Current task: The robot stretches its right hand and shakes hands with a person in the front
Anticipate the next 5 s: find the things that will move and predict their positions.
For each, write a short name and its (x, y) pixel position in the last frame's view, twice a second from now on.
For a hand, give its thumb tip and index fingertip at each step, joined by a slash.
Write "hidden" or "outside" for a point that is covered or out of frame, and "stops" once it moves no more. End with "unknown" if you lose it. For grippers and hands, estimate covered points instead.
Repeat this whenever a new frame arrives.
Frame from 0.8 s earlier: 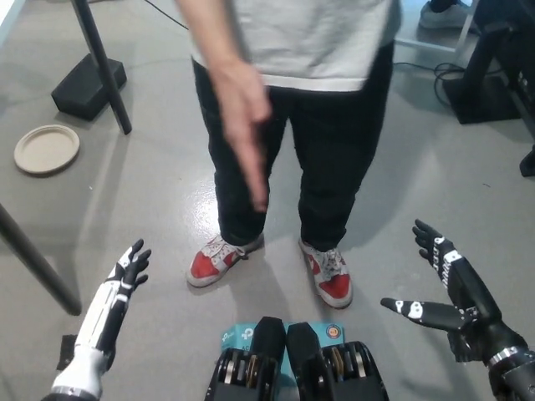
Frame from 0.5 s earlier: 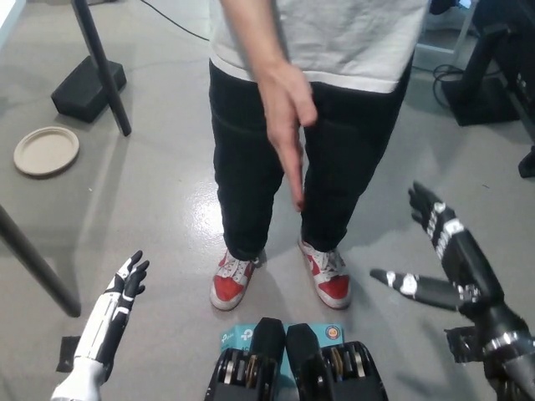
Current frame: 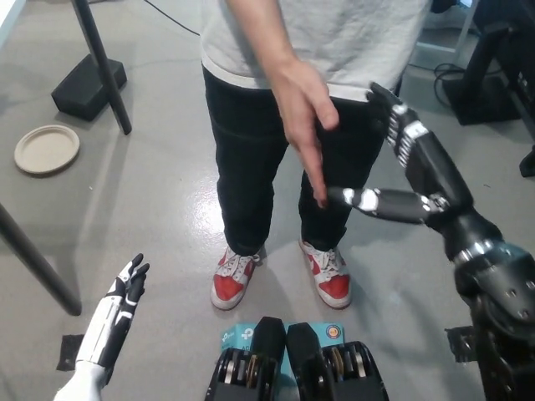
left robot hand: (148, 265)/(141, 254) (147, 273)/(143, 252) (147, 277)/(144, 249) (148, 274)/(145, 245) (149, 272)/(146, 243) (150, 272)/(147, 243) (151, 269)/(148, 241) (154, 266)/(152, 238) (155, 264)/(154, 237) (155, 263)/(154, 236) (156, 257)/(155, 230)
right robot hand: (329, 193)/(372, 84) (291, 172)/(342, 88) (269, 147)/(318, 82) (280, 101)/(313, 54) (297, 55)/(331, 19) (319, 71)/(343, 13) (304, 112)/(321, 64) (289, 110)/(302, 58) (293, 94)/(307, 23) (310, 96)/(327, 6) (301, 112)/(327, 60)
human hand: (331, 127)/(323, 206) (365, 118)/(335, 179) (374, 109)/(341, 155) (370, 88)/(347, 127) (396, 60)/(374, 102) (440, 82)/(402, 129) (384, 103)/(359, 144) (363, 97)/(346, 138) (389, 89)/(366, 135) (428, 92)/(398, 144) (381, 74)/(367, 126)

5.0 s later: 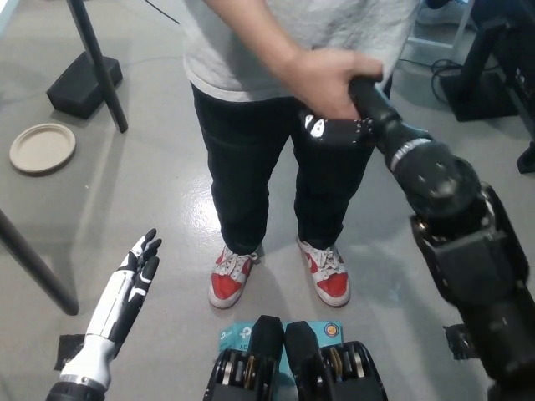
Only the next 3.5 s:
left robot hand: (156, 257)/(155, 230) (159, 248)/(157, 219) (161, 247)/(159, 219) (162, 250)/(159, 222) (160, 249)/(158, 221) (153, 247)/(152, 219) (149, 246)/(148, 217) (149, 246)/(148, 217)
right robot hand: (301, 112)/(327, 60) (291, 134)/(317, 72) (298, 148)/(327, 65) (322, 191)/(354, 86) (383, 253)/(428, 159) (389, 268)/(434, 189) (380, 272)/(421, 197) (376, 278)/(415, 203)
human hand: (381, 74)/(367, 126) (359, 72)/(339, 124) (364, 59)/(351, 127) (308, 83)/(293, 158) (184, 82)/(182, 118) outside outside outside

